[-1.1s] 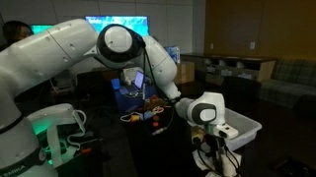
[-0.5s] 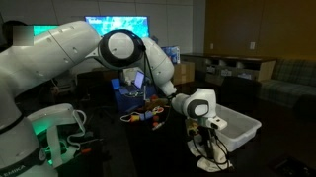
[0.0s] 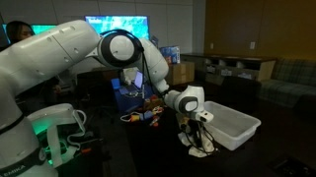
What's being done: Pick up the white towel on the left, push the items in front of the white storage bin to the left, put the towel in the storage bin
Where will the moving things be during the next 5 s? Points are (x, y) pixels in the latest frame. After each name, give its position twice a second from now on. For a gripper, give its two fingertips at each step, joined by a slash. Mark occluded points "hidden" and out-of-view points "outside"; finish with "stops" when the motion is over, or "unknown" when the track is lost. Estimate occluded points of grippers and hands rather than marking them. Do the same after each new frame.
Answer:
white towel: (197, 144) (177, 129) (172, 123) (168, 118) (167, 112) (185, 104) (202, 100) (215, 104) (218, 113) (222, 122) (223, 125)
small orange disc: (156, 124) (156, 124) (152, 124) (147, 124) (144, 124) stops
small red-orange toy: (156, 118) (156, 118) (153, 117) (149, 116) (146, 115) stops
gripper: (196, 146)/(196, 145) (177, 132)/(177, 131) (159, 122)/(159, 122) (156, 117)/(156, 117) (170, 104)/(169, 104) (187, 90)/(187, 90) (206, 79)/(206, 79) (220, 86)/(219, 85) (223, 93)/(220, 90) (220, 92)/(212, 89) (206, 99)/(199, 96)

